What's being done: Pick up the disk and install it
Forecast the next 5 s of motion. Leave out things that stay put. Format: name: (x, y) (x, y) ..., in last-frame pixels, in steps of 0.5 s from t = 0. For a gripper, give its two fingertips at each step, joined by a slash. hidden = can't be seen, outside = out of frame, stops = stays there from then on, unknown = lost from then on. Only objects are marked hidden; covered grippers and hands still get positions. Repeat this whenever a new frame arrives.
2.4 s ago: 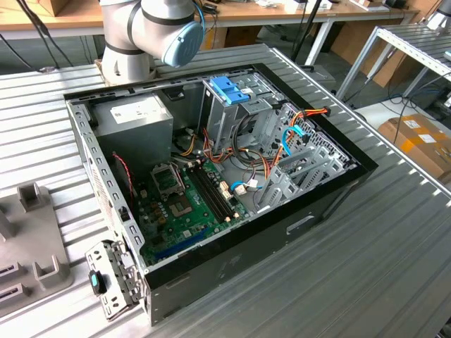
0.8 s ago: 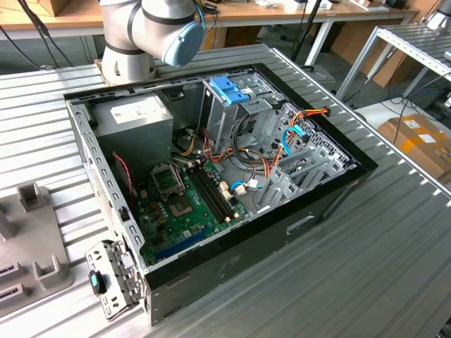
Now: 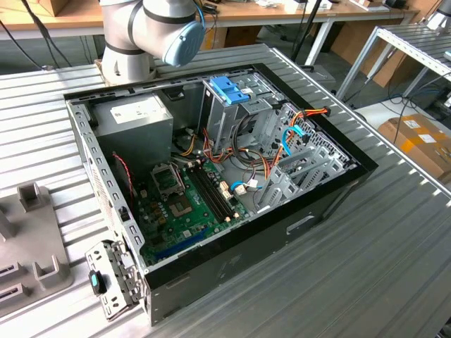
hard disk in blue caddy: hidden hidden hidden hidden hidden hidden hidden hidden (4, 63) (13, 62) (21, 61)
gripper: outside outside outside outside outside outside outside outside outside outside (11, 28)/(15, 39)

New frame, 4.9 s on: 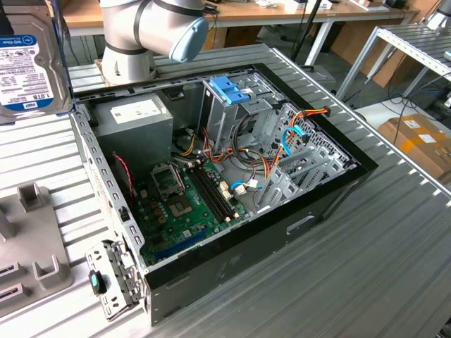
hard disk in blue caddy: (19, 61) (27, 60) (31, 60) (33, 59) (44, 58) (50, 57) (54, 56) (59, 56) (63, 55) (66, 55) (68, 54)
gripper: (7, 28)/(10, 39) (20, 27)/(23, 38) (20, 27)/(24, 38) (24, 27)/(28, 37) (34, 26)/(38, 36) (46, 25)/(51, 35) (48, 25)/(52, 35) (53, 25)/(58, 35) (58, 24)/(63, 34) (62, 24)/(67, 34) (65, 24)/(70, 34)

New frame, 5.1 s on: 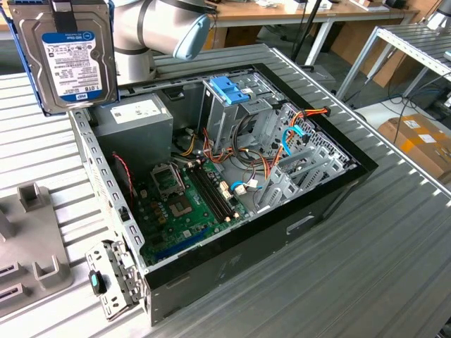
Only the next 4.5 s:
hard disk in blue caddy: (68, 54) (70, 54) (72, 54) (74, 54) (78, 53) (82, 52) (88, 52) (96, 51) (106, 50) (114, 48)
gripper: (65, 24)/(70, 34) (67, 24)/(73, 33) (69, 24)/(74, 33) (71, 23)/(76, 33) (76, 23)/(81, 33) (80, 23)/(86, 32) (86, 22)/(92, 32) (94, 22)/(100, 31) (106, 21)/(112, 30) (116, 20)/(122, 29)

